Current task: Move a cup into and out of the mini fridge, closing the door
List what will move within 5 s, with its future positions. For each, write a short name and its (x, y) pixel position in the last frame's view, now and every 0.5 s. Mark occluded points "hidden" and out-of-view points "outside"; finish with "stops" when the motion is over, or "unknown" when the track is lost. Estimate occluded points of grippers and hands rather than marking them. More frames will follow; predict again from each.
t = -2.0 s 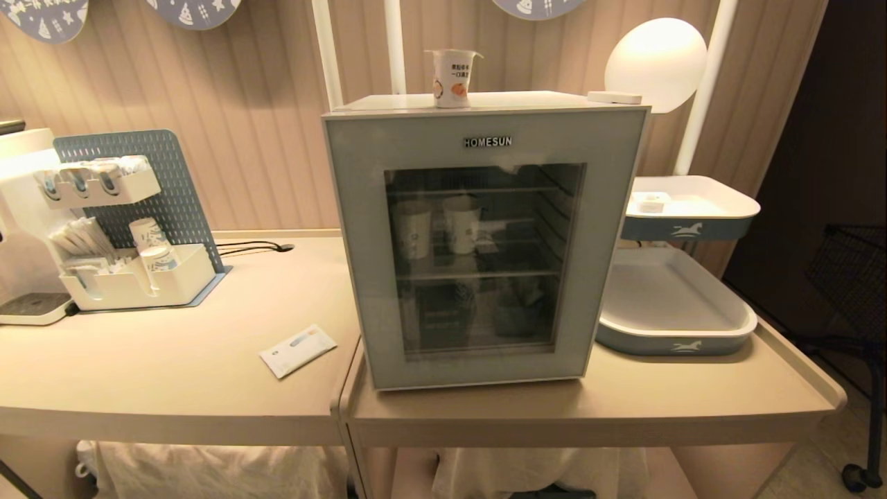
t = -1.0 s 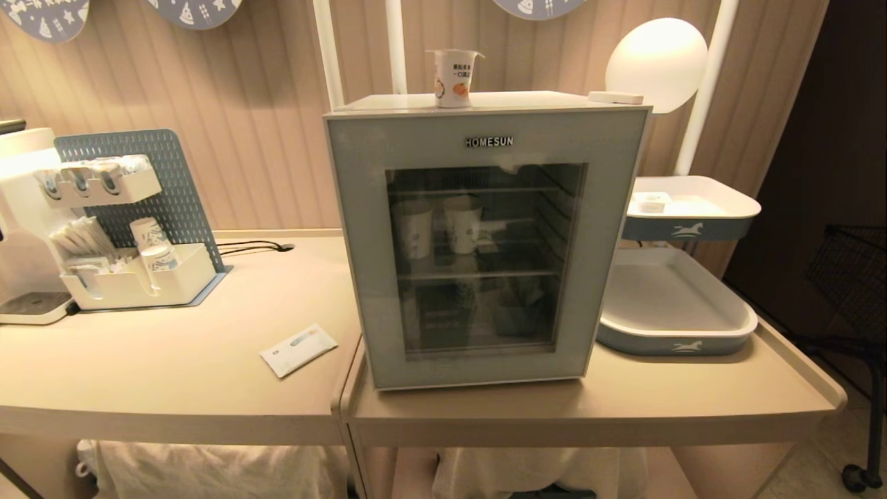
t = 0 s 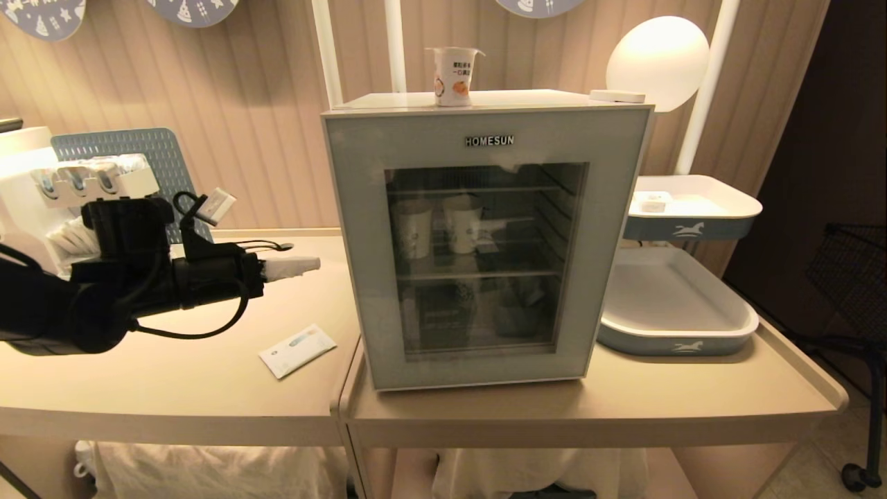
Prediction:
robot's left gripper: (300, 263) (305, 261) (317, 272) (347, 298) (349, 294) (350, 300) (338, 294) (320, 286) (290, 249) (296, 229) (318, 244)

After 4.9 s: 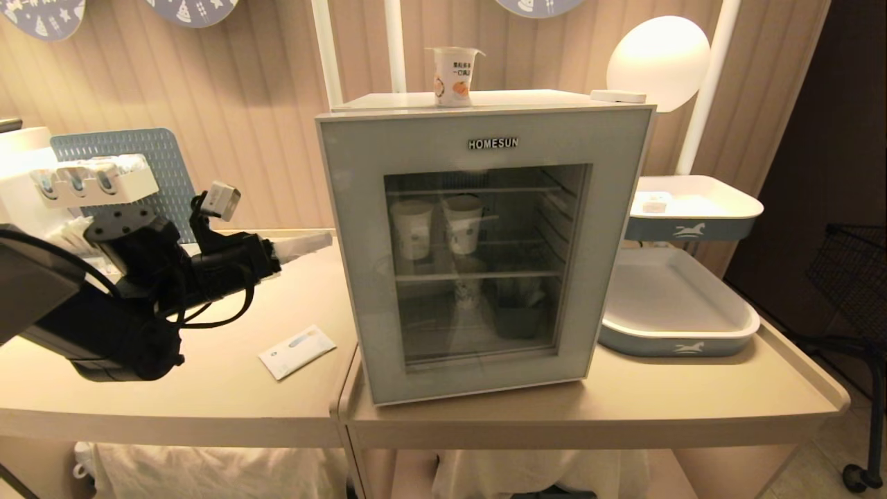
mini fridge glass door: (484, 256) (484, 256) (484, 256) (484, 256) (484, 257) (492, 266) (519, 294) (571, 319) (654, 331) (696, 324) (737, 317)
robot's left gripper: (315, 242) (324, 253) (331, 267) (341, 276) (350, 283) (358, 297) (373, 345) (414, 407) (511, 466) outside outside

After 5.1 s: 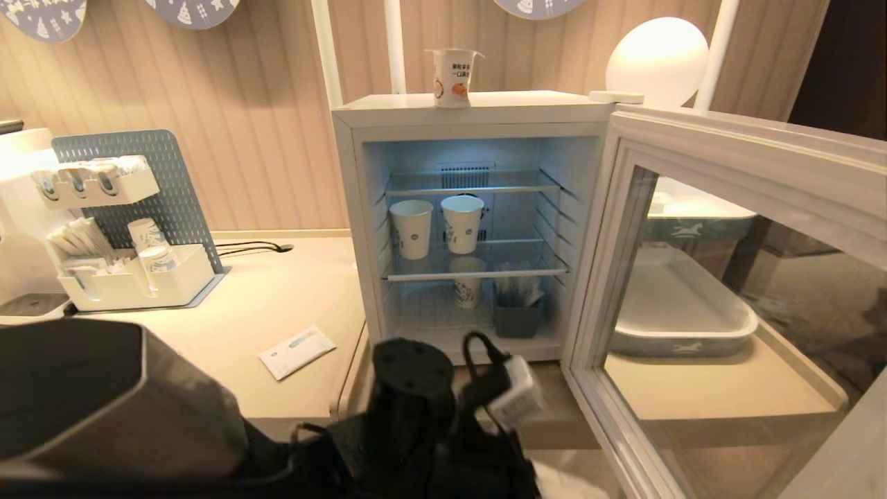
mini fridge glass door: (743, 316) (748, 315) (747, 316) (746, 317) (746, 317) (735, 311) (705, 289) (711, 281) (747, 277) (787, 272) (817, 268)
yogurt cup with orange print: (453, 78) (453, 78) (453, 78) (453, 78) (453, 78) (452, 78) (451, 78) (468, 77) (513, 75) (573, 74) (627, 73)
robot's left gripper: (580, 494) (284, 156) outside outside outside outside stops

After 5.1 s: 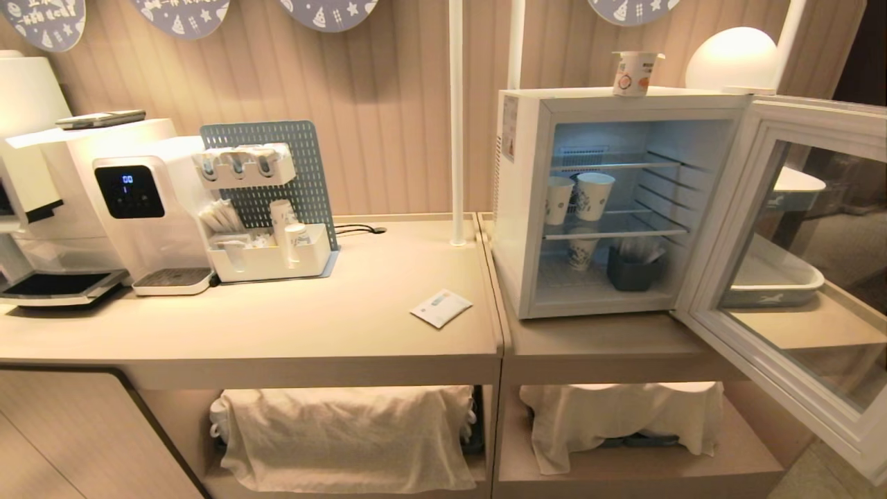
mini fridge glass door: (820, 268) (838, 280) (851, 289) (863, 298) (873, 305) stops
yogurt cup with orange print: (635, 73) (651, 73) (671, 73) (692, 73) (710, 73) (710, 73) (708, 73) (700, 72) (696, 72) stops
robot's right gripper: outside outside outside outside outside outside (732, 58) (703, 71) (695, 78) stops

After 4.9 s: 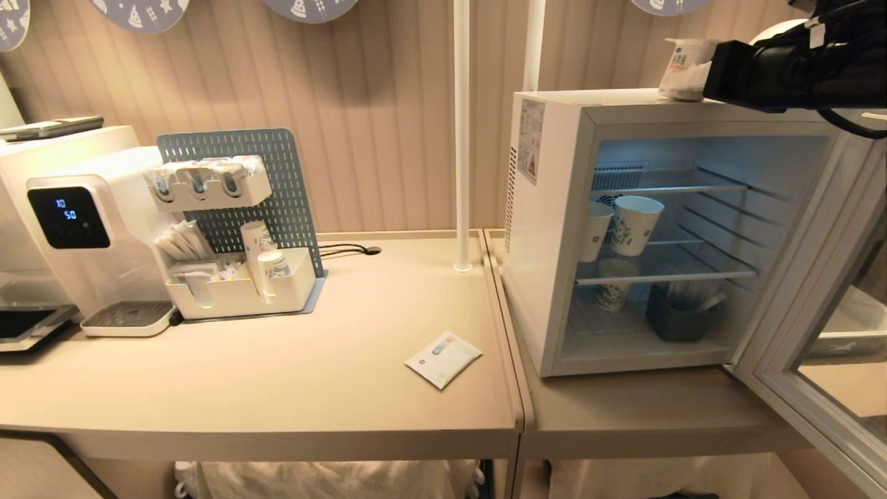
yogurt cup with orange print: (690, 69) hidden hidden hidden (871, 347) (799, 293) (764, 276) (728, 259) (699, 244) (688, 235) (686, 234)
robot's right gripper: (692, 75) (709, 70) (805, 93) outside outside (799, 304) (739, 253) (711, 248) (693, 251) (680, 253) (683, 256)

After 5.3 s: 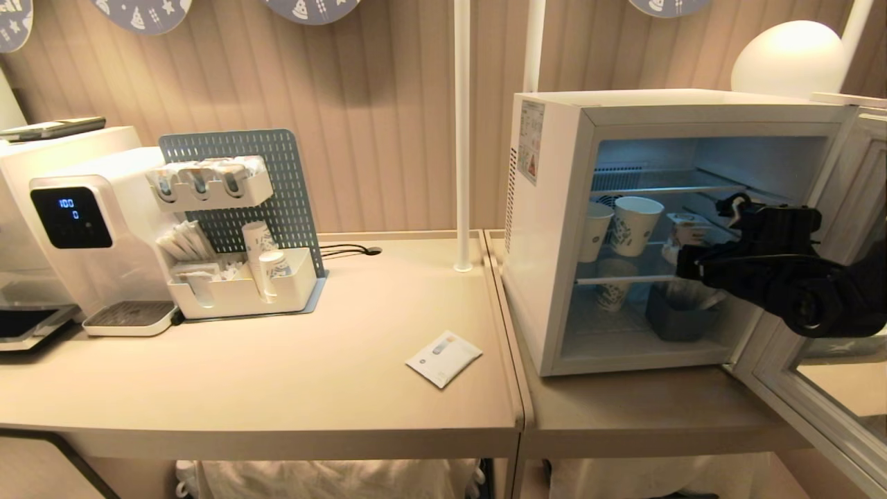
mini fridge glass door: (873, 305) (873, 305) (873, 305) (873, 305) (873, 305) (873, 305) (873, 305) (873, 305) (873, 305) (856, 295) (836, 281)
yogurt cup with orange print: (686, 234) (686, 234) (686, 234) (686, 234) (686, 234) (686, 234) (686, 234) (686, 234) (686, 234) (668, 224) (644, 211)
robot's right gripper: (695, 256) (708, 250) (722, 242) (738, 241) (798, 248) outside stops

